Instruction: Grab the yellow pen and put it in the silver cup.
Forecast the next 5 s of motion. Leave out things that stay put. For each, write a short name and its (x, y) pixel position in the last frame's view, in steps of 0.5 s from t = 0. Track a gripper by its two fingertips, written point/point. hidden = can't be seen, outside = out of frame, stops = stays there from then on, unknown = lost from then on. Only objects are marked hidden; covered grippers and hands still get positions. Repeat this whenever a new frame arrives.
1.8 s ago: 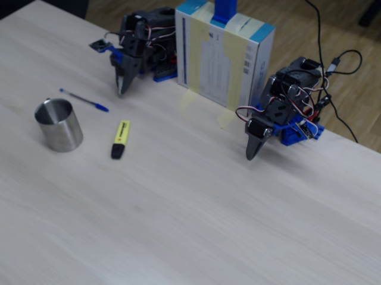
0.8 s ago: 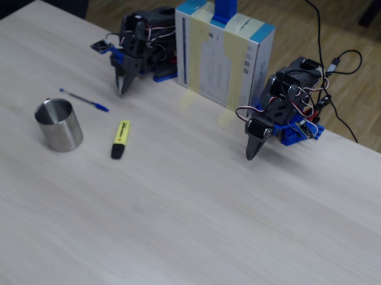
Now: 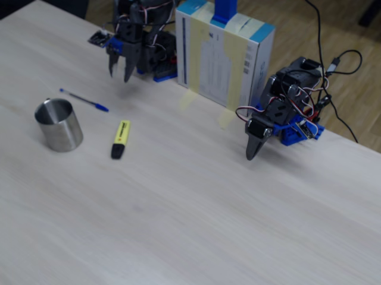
yellow highlighter pen: (121, 140) (121, 140) (121, 140) (121, 140) (121, 140) (121, 140) (121, 140) (121, 140) (119, 140) (113, 142) (110, 144)
gripper: (122, 85)/(113, 84) (118, 87)/(108, 87) (108, 103)/(98, 103) (117, 113)/(107, 115) (129, 118)/(120, 120) (118, 122)/(109, 124) (119, 125)/(110, 128) (121, 132)/(113, 135) (123, 137)/(114, 140) (120, 141)/(112, 144) (119, 143)/(111, 146)

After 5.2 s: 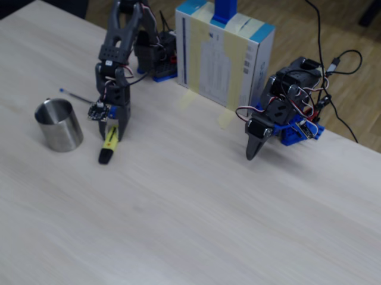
yellow highlighter pen: (110, 144) (113, 138) (106, 129) (90, 107) (72, 82) (60, 60) (52, 48) (42, 52) (34, 64) (28, 67) (24, 64)
gripper: (118, 143)/(112, 145) (120, 137)/(114, 138) (114, 130)/(108, 131) (98, 126)/(91, 124) (75, 98)/(69, 93) (65, 67)/(59, 60) (51, 59)/(47, 51) (43, 66)/(38, 59) (35, 76)/(31, 69) (30, 79)/(26, 72) (24, 71)/(20, 64)

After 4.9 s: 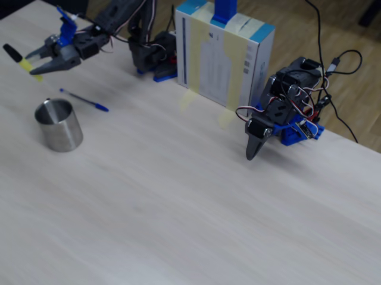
yellow highlighter pen: (23, 62) (29, 68) (36, 74) (42, 84) (44, 93) (44, 101) (43, 102) (46, 104) (52, 108) (58, 113) (62, 115)
gripper: (23, 73)/(19, 66) (28, 72)/(24, 65) (36, 79)/(32, 73) (42, 94)/(37, 88) (47, 105)/(42, 99) (46, 111)/(41, 106) (47, 112)/(41, 107) (49, 113)/(43, 108) (49, 114)/(41, 106) stops

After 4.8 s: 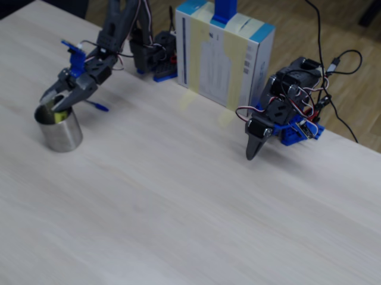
gripper: (49, 114)/(39, 104) (47, 106)/(37, 96) (48, 88)/(44, 82) (57, 75)/(56, 74) (68, 70)/(68, 70) (77, 78)/(77, 78) (83, 81)/(83, 81) (97, 91)/(96, 91) (111, 96)/(111, 96) (123, 97)/(123, 97) (124, 96)/(123, 96)

